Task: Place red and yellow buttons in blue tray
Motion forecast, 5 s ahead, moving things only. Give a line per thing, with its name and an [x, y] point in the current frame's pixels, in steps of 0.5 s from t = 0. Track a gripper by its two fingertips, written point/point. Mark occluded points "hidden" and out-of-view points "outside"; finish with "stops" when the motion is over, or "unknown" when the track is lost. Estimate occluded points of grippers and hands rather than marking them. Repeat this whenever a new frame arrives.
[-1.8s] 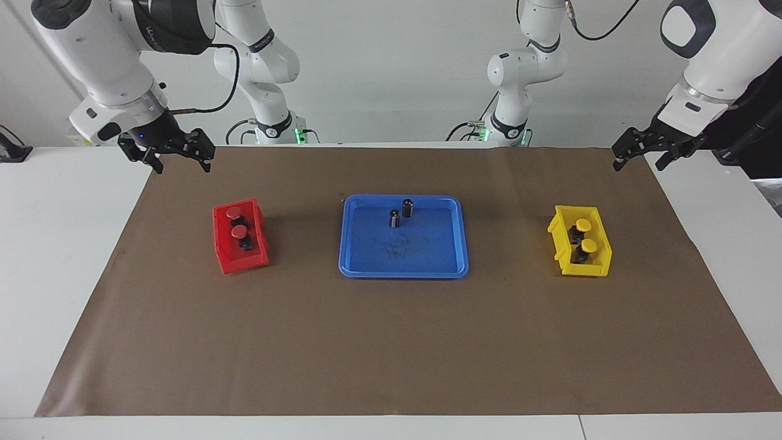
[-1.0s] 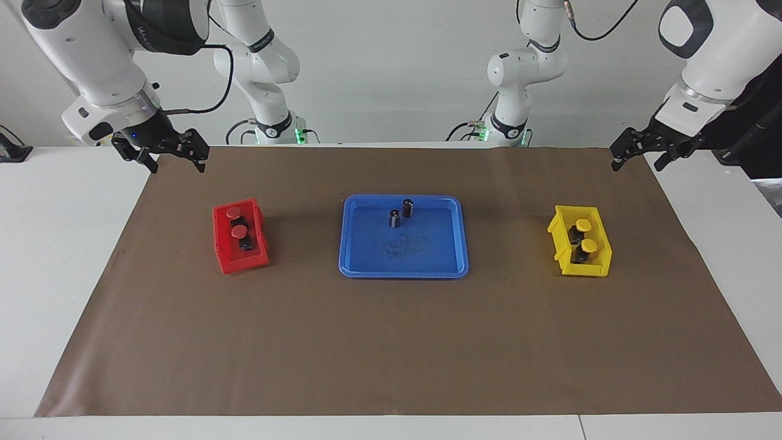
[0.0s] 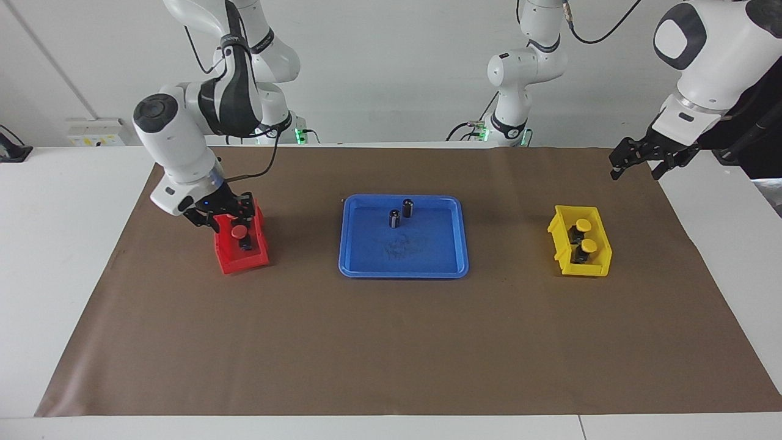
red push button: [242, 237] [242, 237] [242, 237] [242, 237] [242, 237] [240, 234] [235, 224] [317, 224] [380, 232] [399, 246] [395, 245]
yellow push button: [584, 251] [584, 251] [584, 251] [584, 251] [584, 251] [584, 251] [584, 250] [588, 238] [590, 222] [563, 216] [505, 231]
robot's left gripper: [617, 177]/[655, 176] [606, 200]/[639, 199] [597, 223]/[627, 223] [577, 249]/[606, 250] [579, 254]/[607, 254] [579, 253]/[605, 252] [580, 252]/[603, 252] [583, 252]/[597, 252] [605, 211]/[621, 211] [560, 214]/[577, 213] [507, 231]/[522, 229]
robot's right gripper: [218, 230]/[247, 225] [224, 237]/[248, 231] [227, 240]/[250, 234] [228, 240]/[250, 235] [228, 238]/[248, 234] [231, 238]/[246, 234] [219, 223]/[236, 219] [285, 221]/[303, 218] [383, 231]/[399, 230] [393, 246]/[408, 246] [386, 244]/[401, 244]

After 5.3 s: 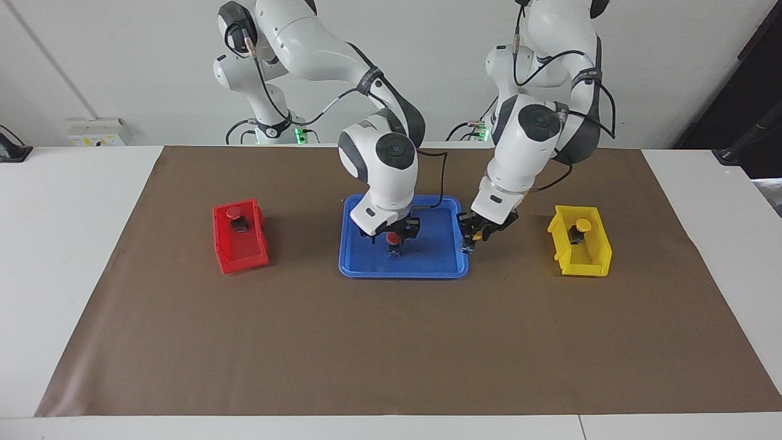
red push button: [237, 219] [237, 219] [237, 219] [237, 219] [237, 219] [237, 219] [237, 219] [230, 216] [255, 215] [316, 223] [356, 236]
yellow push button: [472, 241] [429, 246] stops
robot's left gripper: [467, 241]/[481, 239] [426, 246]/[440, 243] [423, 251]/[436, 249] [424, 252]/[438, 250] [423, 253]/[440, 249] [418, 254]/[438, 249] [463, 230]/[498, 223] [585, 193]/[624, 191] [603, 196]/[641, 193] [583, 223]/[616, 222] [591, 226]/[616, 226]
robot's right gripper: [372, 242]/[399, 243] [244, 228]/[275, 225] [219, 223]/[244, 217] [229, 225]/[251, 218] [229, 225]/[249, 219] [223, 220]/[243, 214] [226, 218]/[244, 212] [225, 216]/[239, 212] [219, 206]/[236, 201] [318, 218]/[334, 216] [348, 234]/[363, 233]

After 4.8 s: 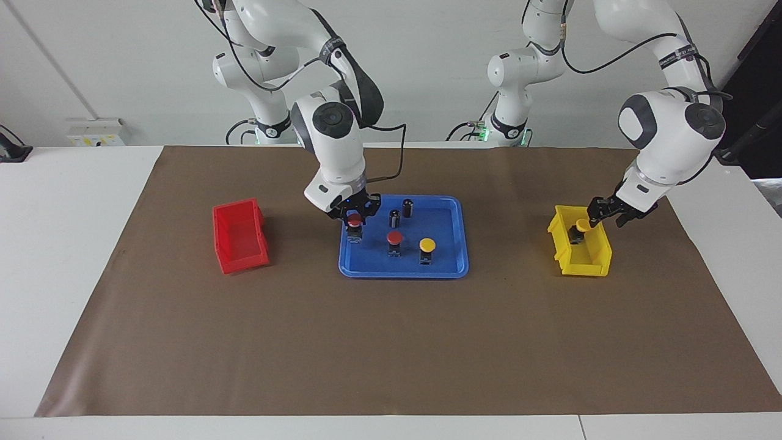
red push button: [354, 229] [358, 245] stops
yellow push button: [579, 231] [579, 231] [579, 231] [579, 231] [579, 231] [579, 231] [587, 212] [512, 204] [477, 237] [461, 240] [453, 247]
robot's left gripper: [593, 226]/[619, 225] [586, 226]/[610, 226] [580, 227]/[603, 227] [578, 227]/[597, 227] [575, 226]/[594, 226] [577, 226]/[591, 227] [586, 199]/[602, 199] [501, 195]/[517, 193] [473, 231]/[489, 230] [454, 231]/[469, 231] [445, 244]/[460, 244]
robot's right gripper: [347, 224]/[362, 223] [351, 240]/[366, 239] [347, 240]/[372, 238] [294, 237]/[332, 237] [170, 180]/[216, 183] [122, 165]/[169, 166] [129, 165]/[175, 166] [149, 172]/[193, 170] stops

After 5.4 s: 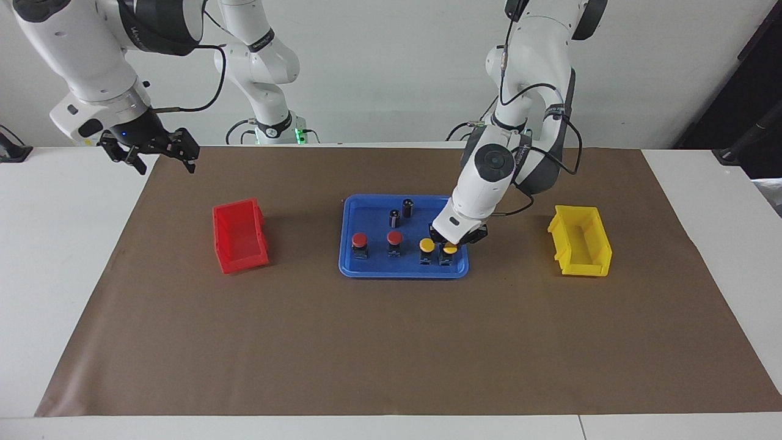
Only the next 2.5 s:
robot's left gripper: [442, 247]/[456, 248] [442, 248]/[457, 248] [441, 248]/[458, 248] [446, 244]/[464, 243] [481, 217]/[518, 213] [581, 185]/[620, 181]

